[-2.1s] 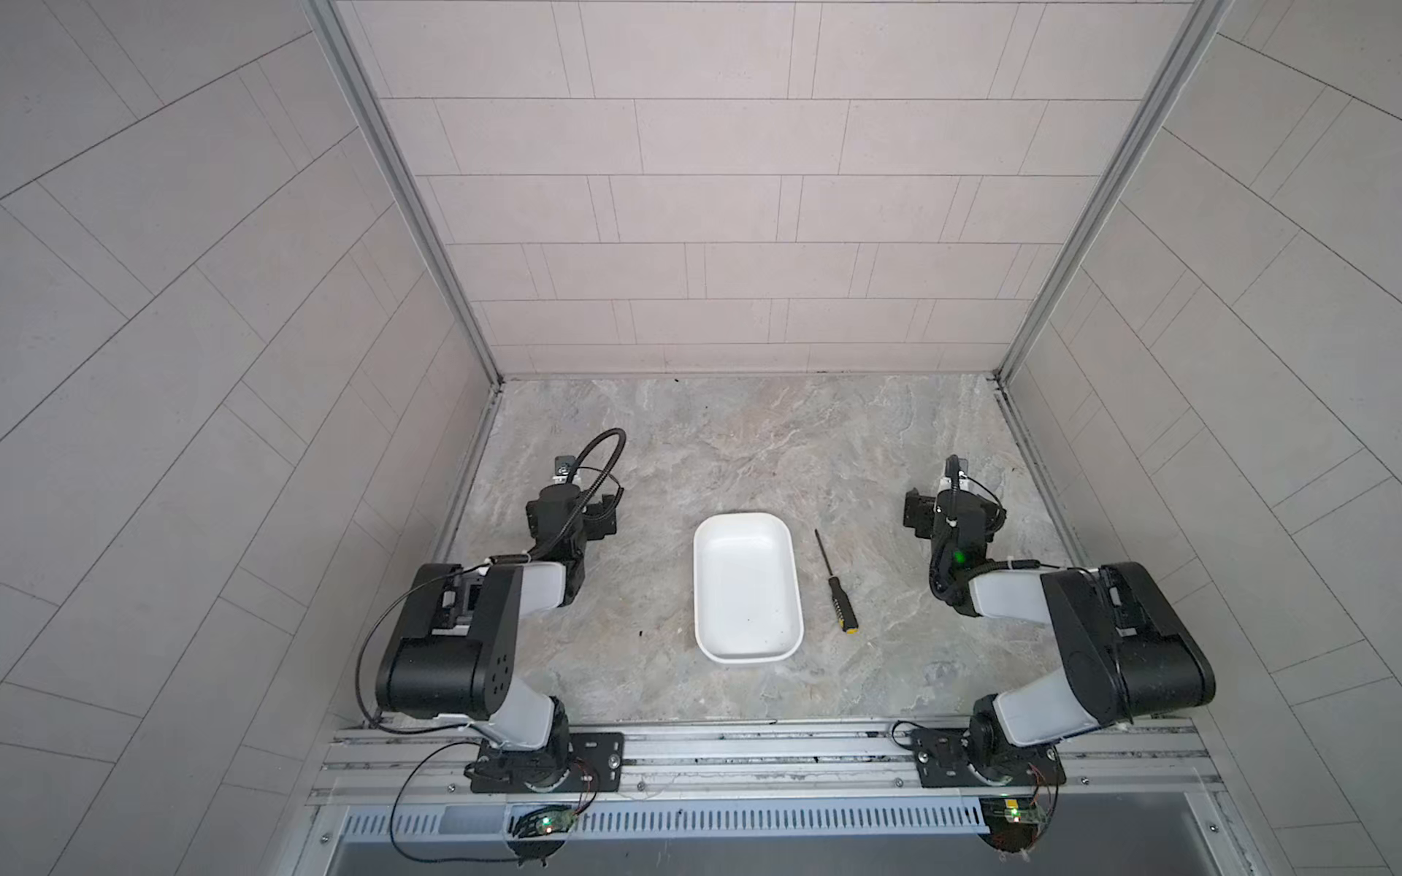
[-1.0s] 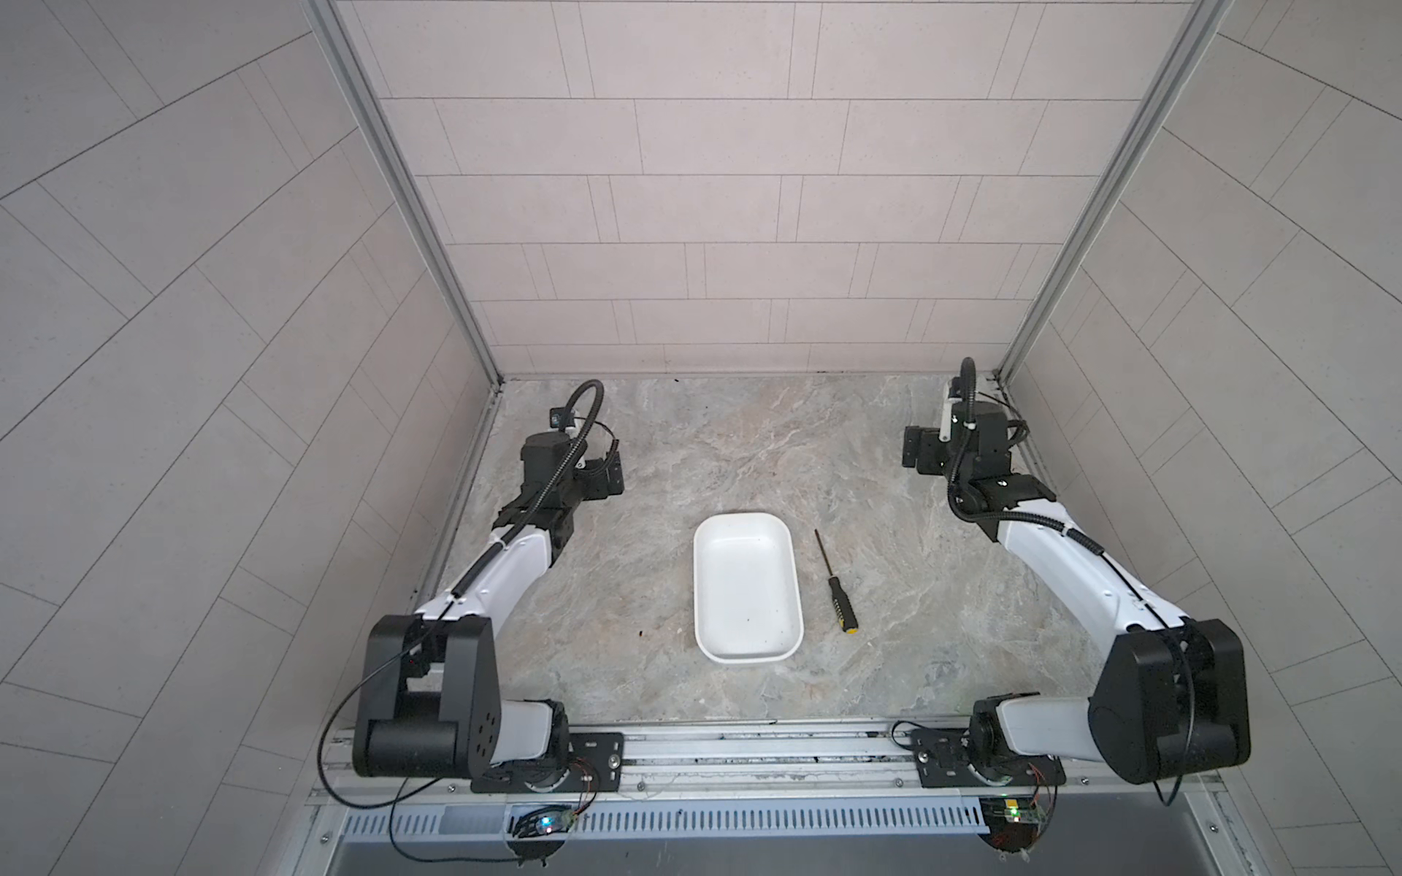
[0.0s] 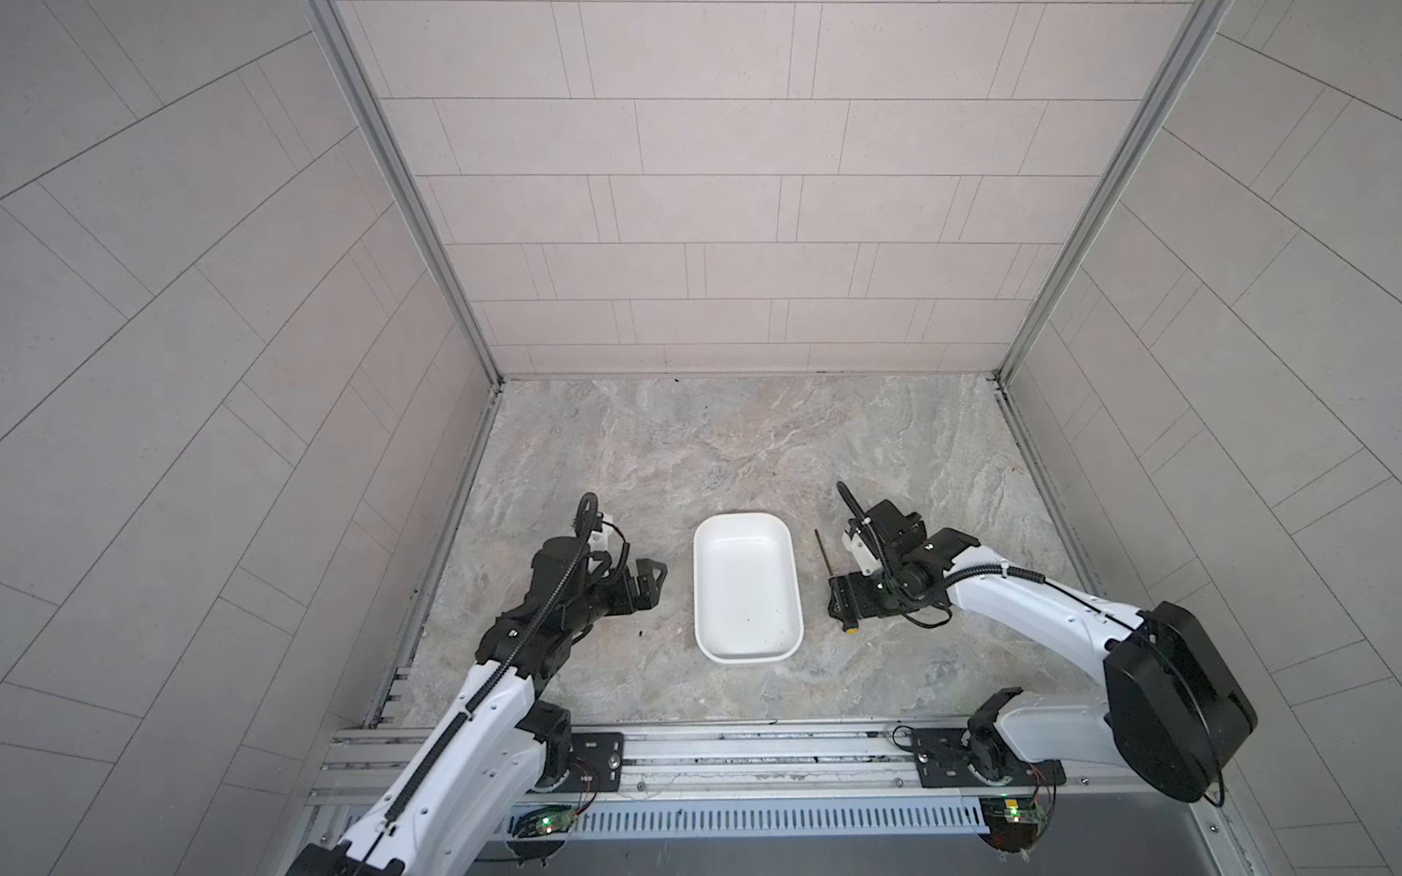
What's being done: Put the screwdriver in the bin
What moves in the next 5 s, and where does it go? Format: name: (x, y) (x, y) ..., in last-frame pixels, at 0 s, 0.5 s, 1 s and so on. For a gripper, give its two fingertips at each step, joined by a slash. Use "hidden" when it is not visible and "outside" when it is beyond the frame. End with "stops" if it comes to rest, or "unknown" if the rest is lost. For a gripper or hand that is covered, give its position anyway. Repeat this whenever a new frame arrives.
black and yellow screwdriver: (837, 589) (837, 589) (835, 589) (835, 587) (843, 534) (817, 547) (768, 574) (749, 588) (745, 593) stops
right gripper: (833, 585)/(833, 613) (833, 585)/(834, 615) (834, 590)/(838, 615) (837, 598)/(843, 615) (843, 548)/(841, 565) (817, 564)/(813, 579) (768, 589)/(766, 604) (746, 603)/(749, 618) (743, 608)/(749, 624) stops

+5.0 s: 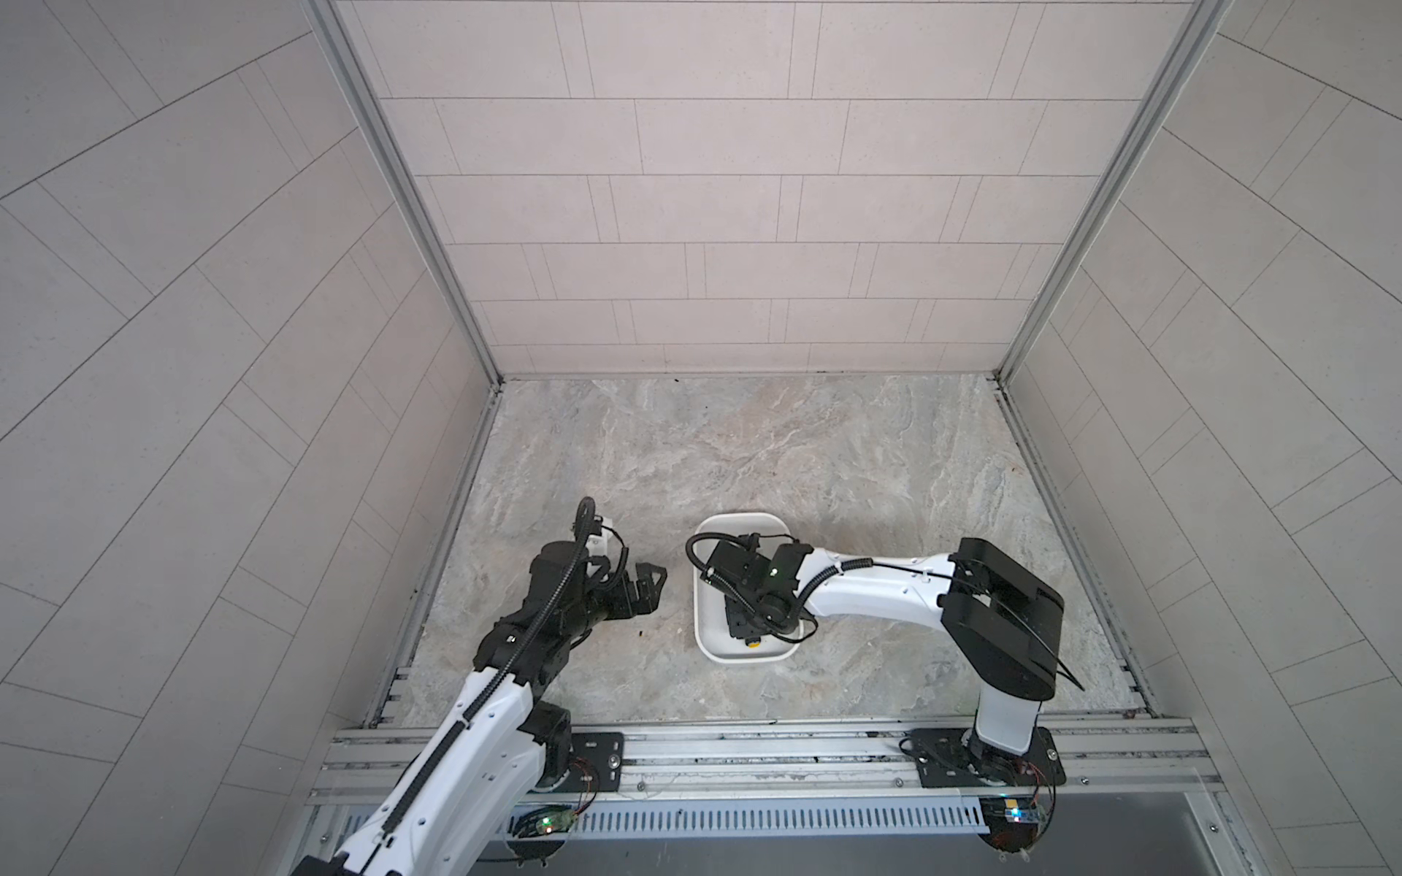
left gripper: (664, 572)/(655, 604) (662, 570)/(654, 603) (644, 543)/(642, 579) (644, 484)/(637, 525) (635, 482)/(626, 519) (615, 483)/(611, 519) stops
right gripper: (738, 615)/(754, 626) (737, 599)/(760, 613) (816, 513)/(826, 539) (928, 485)/(926, 517) (923, 493)/(919, 524) (920, 498)/(917, 531) (914, 499)/(912, 534) (913, 499)/(910, 530) stops

